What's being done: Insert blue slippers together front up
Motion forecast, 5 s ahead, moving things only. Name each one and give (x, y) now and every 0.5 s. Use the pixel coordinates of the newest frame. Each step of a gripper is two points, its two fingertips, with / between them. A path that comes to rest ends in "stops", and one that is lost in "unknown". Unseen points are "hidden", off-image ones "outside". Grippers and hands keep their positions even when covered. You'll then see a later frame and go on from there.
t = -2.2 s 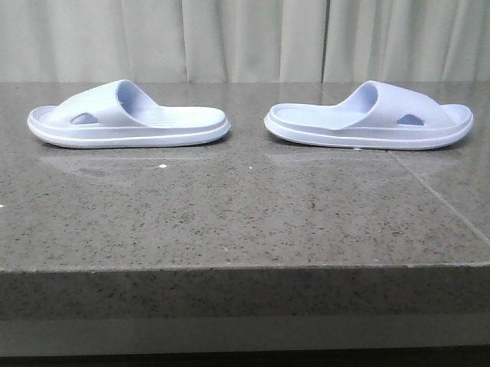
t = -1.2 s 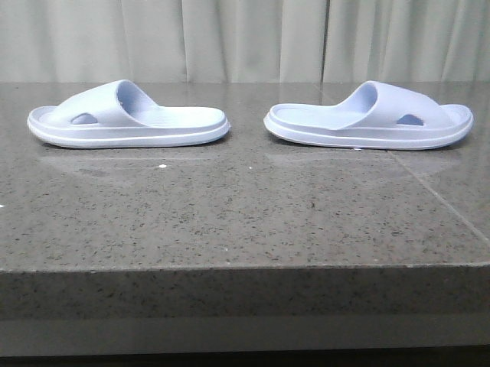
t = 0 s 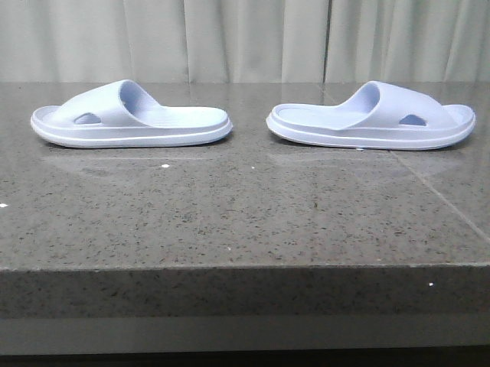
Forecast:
pale blue slipper: (128, 120) (128, 120) (128, 120) (128, 120) (128, 120) (128, 120) (128, 120) (128, 120) (130, 120) (134, 119) (150, 116)
left gripper: outside outside outside outside outside outside (28, 92)/(1, 119) (39, 103)/(7, 130) (57, 105)/(31, 129) (59, 110)/(41, 131) (77, 102)/(65, 123)

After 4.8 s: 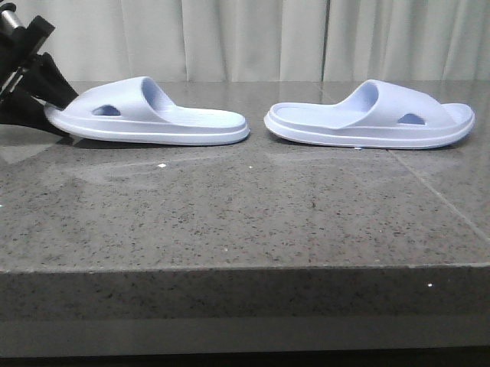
pale blue slipper: (146, 118) (155, 113) (127, 65) (126, 34) stops
left gripper: (74, 104)/(65, 132) (80, 98)/(64, 109) (51, 36)/(31, 46) (21, 0)/(8, 10) outside outside outside outside outside outside outside

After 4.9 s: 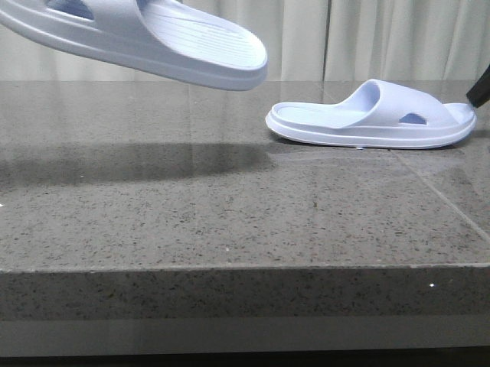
pale blue slipper: (125, 31) (125, 31) (125, 31) (125, 31) (125, 31) (125, 31) (125, 31) (126, 29) (131, 16) (124, 21) (113, 28)
pale blue slipper: (371, 121) (371, 121) (359, 119) (375, 103) (402, 48) (391, 2) (323, 0) (274, 0) (246, 0) (217, 0) (200, 1)
right gripper: (471, 102)/(488, 128) (455, 109)/(477, 129) (435, 106)/(456, 123) (448, 78)/(467, 95) (485, 17)/(488, 34) outside outside outside outside outside outside

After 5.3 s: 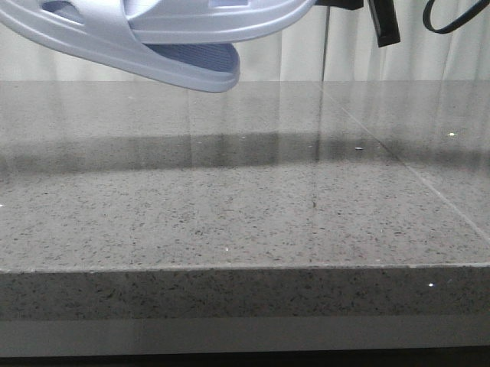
pale blue slipper: (108, 31) (119, 28) (130, 26) (138, 7) (139, 4) (138, 7) (145, 40) (155, 93) (157, 131) (157, 149) (157, 149)
pale blue slipper: (193, 2) (209, 5) (224, 9) (227, 2) (228, 0) (229, 0) (244, 31) (253, 79) (235, 103) (224, 107) (225, 108)
left gripper: outside outside outside outside outside outside outside (68, 45)/(37, 59) (71, 107)/(41, 122) (47, 134)/(12, 149) outside
right gripper: (292, 0)/(311, 2) (307, 5)/(324, 15) (321, 10)/(337, 28) (363, 2)/(380, 16) outside outside outside outside outside outside outside

